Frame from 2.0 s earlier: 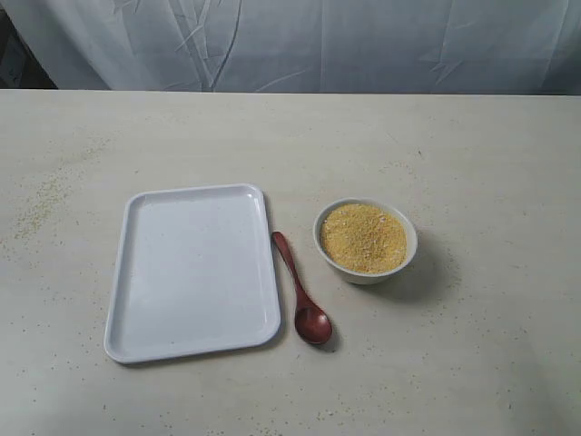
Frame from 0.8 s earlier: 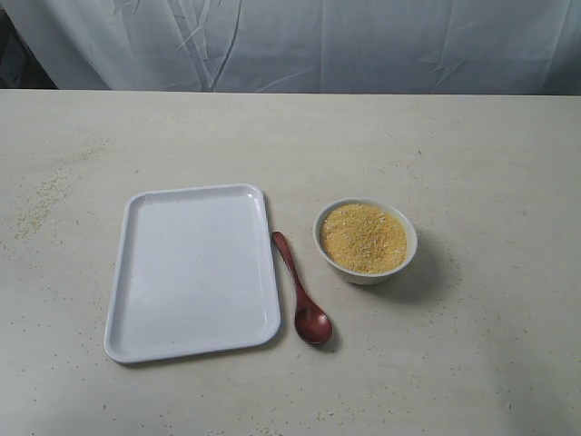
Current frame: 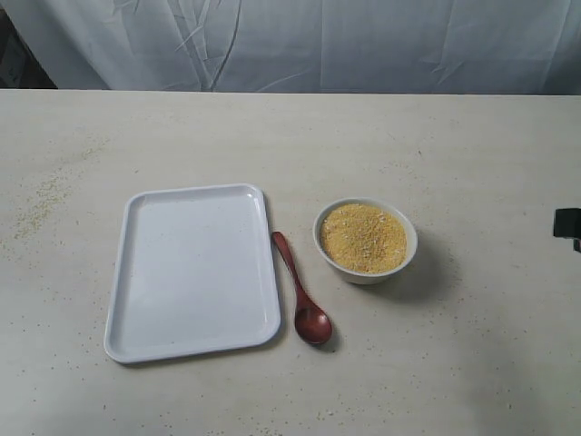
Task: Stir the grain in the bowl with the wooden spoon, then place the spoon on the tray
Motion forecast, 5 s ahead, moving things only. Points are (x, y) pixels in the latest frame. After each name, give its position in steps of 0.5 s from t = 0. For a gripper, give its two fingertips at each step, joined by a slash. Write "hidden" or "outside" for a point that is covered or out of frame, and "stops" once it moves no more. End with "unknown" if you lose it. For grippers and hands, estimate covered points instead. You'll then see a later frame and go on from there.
wooden spoon: (302, 293) (302, 293) (302, 293) (302, 293) (302, 293) (303, 290) (304, 273) (348, 221) (377, 198) (378, 211) (379, 221)
robot's right gripper: outside (374, 208)/(374, 208) (275, 244)/(275, 244) (275, 238)/(275, 238) (267, 256)/(291, 243) (279, 258)/(303, 244) (287, 256)/(297, 251) (316, 152)/(328, 150) (377, 179)/(388, 178) (356, 176)/(391, 172) (407, 149)/(408, 150)

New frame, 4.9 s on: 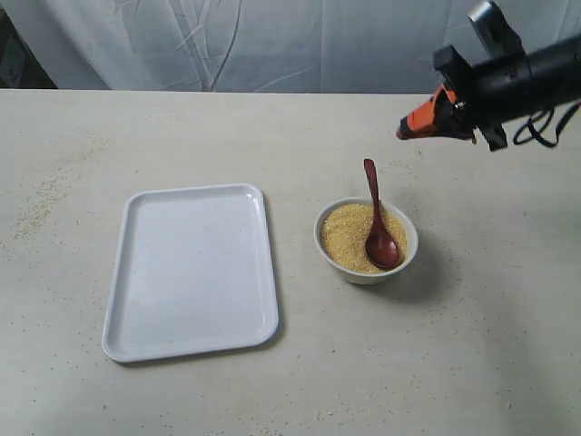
wooden spoon: (379, 221) (379, 221) (376, 212) (383, 173) (394, 137) (379, 148) (364, 159) (350, 173) (352, 166) (353, 186) (345, 190)
robot's right gripper: (396, 126)/(396, 126) (383, 160)/(397, 182) (347, 163)/(354, 173) (352, 106)/(353, 110) (342, 94)/(346, 93) (298, 94)/(302, 93) (306, 73)/(310, 72) (294, 148)/(297, 146) (304, 123)/(308, 121) (306, 109)/(309, 106) (278, 159)/(282, 156)

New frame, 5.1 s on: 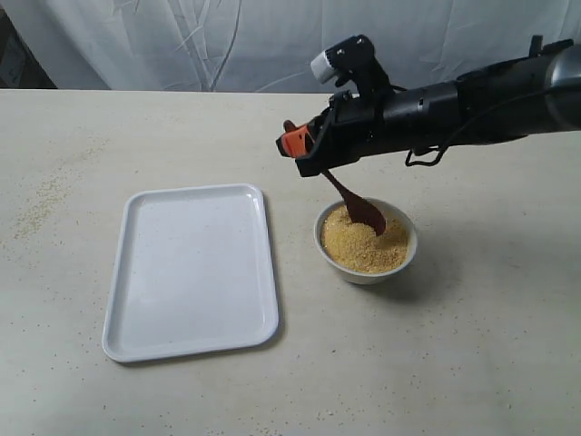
wooden spoon: (340, 186) (317, 198) (350, 193) (351, 188) (339, 203) (345, 209) (349, 206) (350, 167) (179, 231) (187, 244) (196, 257)
robot's right gripper: (279, 148)/(283, 145) (253, 161)/(256, 157) (288, 161)/(291, 157) (293, 173)/(297, 169) (291, 150)/(295, 147) (283, 159)/(287, 156) (292, 176)/(296, 173) (288, 133)/(292, 129) (112, 175)/(117, 175) (117, 220)/(154, 213) (276, 159)/(276, 159)

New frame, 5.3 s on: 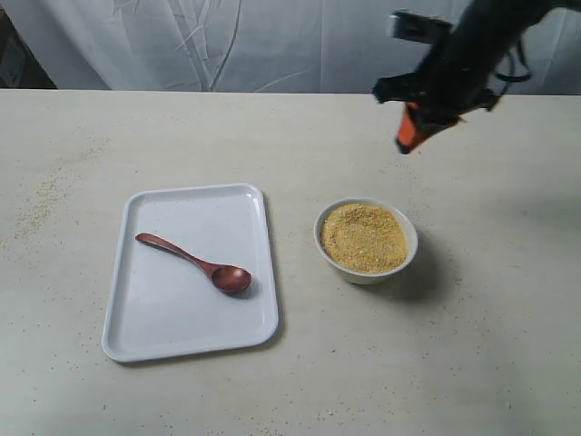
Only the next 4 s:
robot's right gripper: (404, 147)/(405, 147) outside outside outside outside outside outside outside outside

